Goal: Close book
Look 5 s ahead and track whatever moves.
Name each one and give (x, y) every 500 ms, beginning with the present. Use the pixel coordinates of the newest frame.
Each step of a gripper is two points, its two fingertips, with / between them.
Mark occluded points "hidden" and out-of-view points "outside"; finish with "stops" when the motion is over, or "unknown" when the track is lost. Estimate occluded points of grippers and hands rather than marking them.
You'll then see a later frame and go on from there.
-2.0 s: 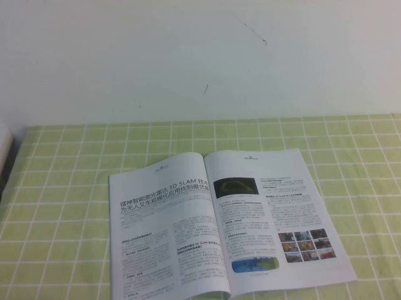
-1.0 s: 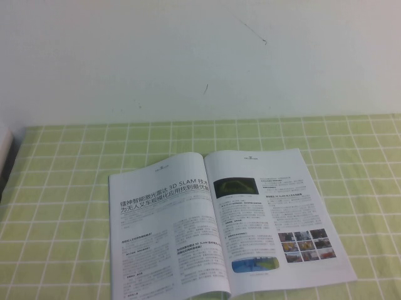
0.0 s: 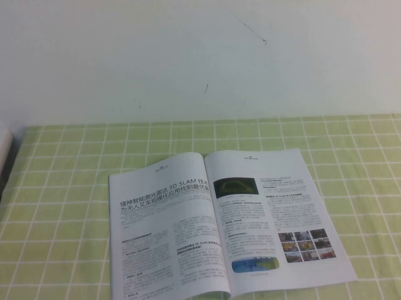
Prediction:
left gripper: outside outside (4, 204)/(17, 234) (61, 216)/(61, 245) (99, 217)/(97, 233) (107, 202)/(107, 213) (117, 204)/(117, 214) (128, 211)/(128, 221) (140, 217)/(140, 228) (140, 224)/(138, 235) (138, 227)/(136, 237)
right gripper: outside outside outside (358, 184)/(400, 217) (294, 204)/(315, 226) (279, 230)/(291, 244) (279, 235)/(290, 247) stops

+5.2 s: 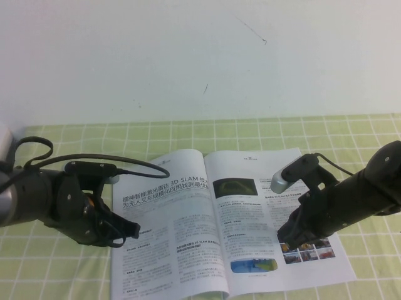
magazine book: (224, 224) (254, 219) (273, 218) (276, 219) stops
left gripper: (140, 226)/(138, 237) (204, 219)/(201, 230) (237, 186)/(233, 197) (171, 155)/(175, 186) (57, 131)/(75, 194) (72, 189)/(81, 261) (63, 229)/(68, 290) (38, 257)/(43, 295) (14, 286)/(18, 299) outside outside
right gripper: (279, 235)/(290, 247) (278, 232)/(290, 245) (303, 175)/(320, 197) outside outside outside outside outside outside outside outside

